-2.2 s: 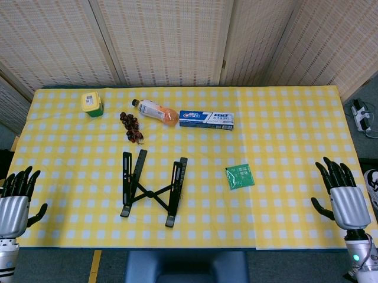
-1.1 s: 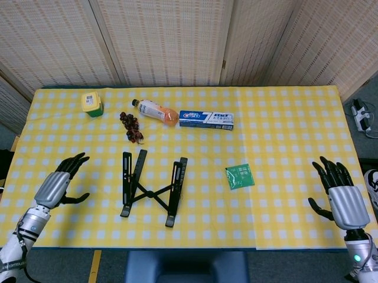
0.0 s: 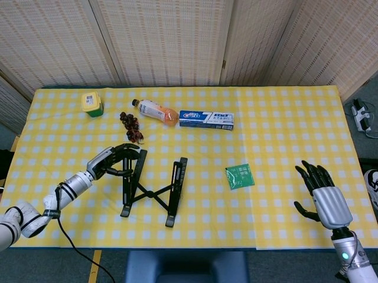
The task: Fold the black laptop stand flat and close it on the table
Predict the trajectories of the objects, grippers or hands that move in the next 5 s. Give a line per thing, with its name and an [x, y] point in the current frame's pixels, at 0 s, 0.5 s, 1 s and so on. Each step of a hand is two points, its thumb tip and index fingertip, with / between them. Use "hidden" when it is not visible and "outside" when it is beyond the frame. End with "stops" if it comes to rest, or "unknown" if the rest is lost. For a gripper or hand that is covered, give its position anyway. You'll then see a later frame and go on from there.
black laptop stand: [153, 186] [154, 190] [154, 194] [153, 196] stops
left robot hand: [132, 172]/[141, 148] [131, 181]/[137, 172] [123, 197]/[131, 187] [118, 209]/[127, 198] [116, 215]/[125, 203] [116, 213]/[127, 194] [115, 211]/[130, 177] [114, 210]/[127, 172] [114, 209]/[126, 177] [115, 208]/[124, 182] [118, 207]/[125, 183]
right robot hand: [295, 202]/[295, 166] [267, 205]/[263, 170] [233, 214]/[223, 177] [200, 222]/[187, 184] [180, 223]/[166, 185] [174, 226]/[159, 191] [172, 228]/[158, 197] [172, 228]/[159, 202] [173, 230]/[159, 200] [174, 231]/[158, 196] [174, 231]/[158, 195]

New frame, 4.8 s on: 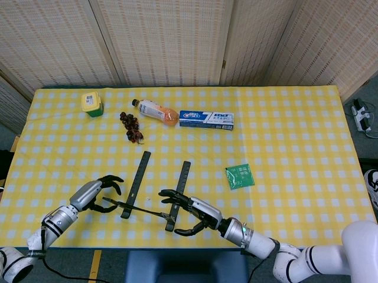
left robot hand: [117, 206]/[123, 181] [120, 209]/[126, 186] [122, 209]/[128, 187] [122, 210]/[128, 189] [123, 211]/[129, 193] [120, 210]/[126, 189] [112, 207]/[119, 180] [105, 200]/[111, 170] [103, 193]/[109, 163] [112, 183]/[120, 152] [124, 172]/[139, 142]
right robot hand: [174, 231]/[158, 194] [174, 231]/[158, 196] [174, 232]/[159, 196] [174, 232]/[159, 196] [174, 232]/[159, 197] [172, 230]/[159, 193] [169, 224]/[159, 186] [174, 208]/[170, 170] [195, 183]/[199, 147] [201, 187]/[196, 155] [197, 203]/[191, 191]

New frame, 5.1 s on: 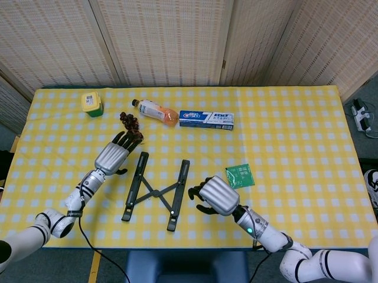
black laptop stand: [156, 192] [156, 192] [158, 193] [162, 196] [164, 197] [163, 196] [163, 198] stops
left robot hand: [127, 170]/[142, 140] [132, 173]/[146, 144] [137, 176]/[151, 148] [141, 180]/[155, 151] [142, 182]/[155, 152] [144, 183]/[158, 153] [149, 185]/[164, 155] [151, 185]/[165, 154] [139, 180]/[150, 147] [132, 180]/[141, 146] [128, 179]/[136, 145]
right robot hand: [197, 206]/[191, 199] [196, 206]/[189, 199] [198, 208]/[187, 194] [193, 206]/[181, 195] [190, 206]/[178, 196] [184, 206]/[172, 197] [178, 206]/[165, 196] [176, 206]/[162, 195] [170, 213]/[149, 200] [169, 215]/[148, 206] [171, 215]/[146, 206]

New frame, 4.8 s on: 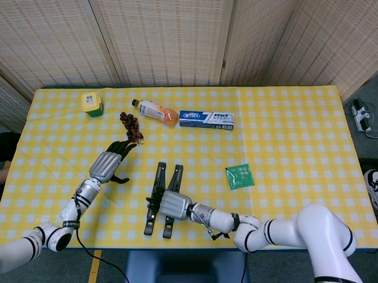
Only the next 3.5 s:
left robot hand: [129, 179]/[137, 144] [126, 179]/[133, 145] [126, 180]/[133, 145] [127, 179]/[133, 145] [125, 176]/[131, 141] [109, 170]/[112, 135] [81, 182]/[78, 146] [64, 193]/[56, 156]
right robot hand: [170, 215]/[148, 206] [172, 215]/[142, 206] [170, 214]/[145, 205] [170, 212]/[147, 205] [171, 211]/[143, 199] [208, 189]/[183, 163] [268, 192]/[261, 157] [307, 199]/[312, 159]

